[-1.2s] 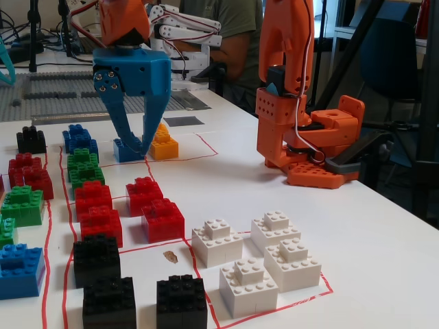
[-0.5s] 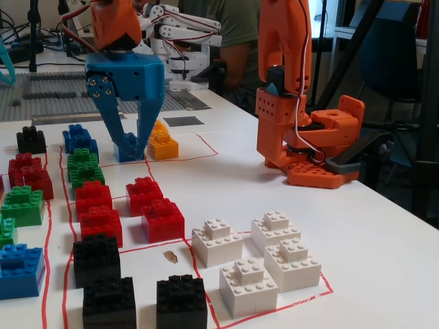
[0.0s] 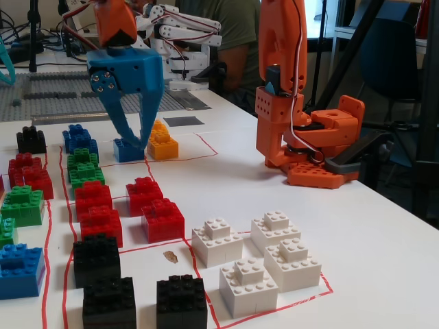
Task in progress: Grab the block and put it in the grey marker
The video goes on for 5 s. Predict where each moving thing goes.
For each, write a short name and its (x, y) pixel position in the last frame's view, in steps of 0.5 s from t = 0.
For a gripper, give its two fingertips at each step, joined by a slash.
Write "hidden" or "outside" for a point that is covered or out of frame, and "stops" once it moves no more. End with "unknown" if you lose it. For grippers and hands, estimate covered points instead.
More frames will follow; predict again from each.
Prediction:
orange toy block: (163, 146) (163, 146) (163, 146) (163, 146) (163, 146) (163, 146) (163, 146) (162, 146) (172, 141) (169, 117) (157, 87)
gripper: (140, 149)/(140, 149) (149, 106)/(149, 106) (181, 109)/(181, 109) (183, 112)/(171, 115) (181, 117)/(159, 122) (181, 126)/(157, 132) (180, 138)/(157, 145) (178, 146)/(154, 152) (174, 146)/(158, 150) (185, 120)/(169, 125) (166, 90)/(149, 91)

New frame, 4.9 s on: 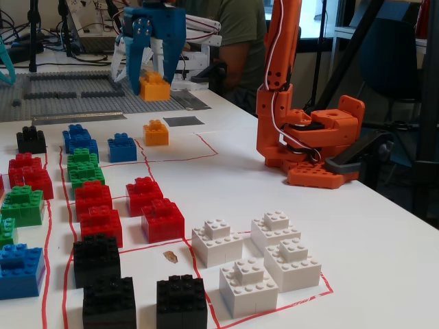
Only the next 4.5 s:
orange toy block: (154, 87) (171, 86) (180, 98) (181, 111) stops
gripper: (165, 95)/(148, 96) (178, 86)/(163, 86) (190, 101)/(176, 101) (189, 114)/(176, 114) (195, 111)/(173, 112) (201, 86)/(184, 87) (171, 79)/(171, 79) (160, 111)/(160, 111) (158, 131)/(158, 131) (156, 134)/(156, 134)

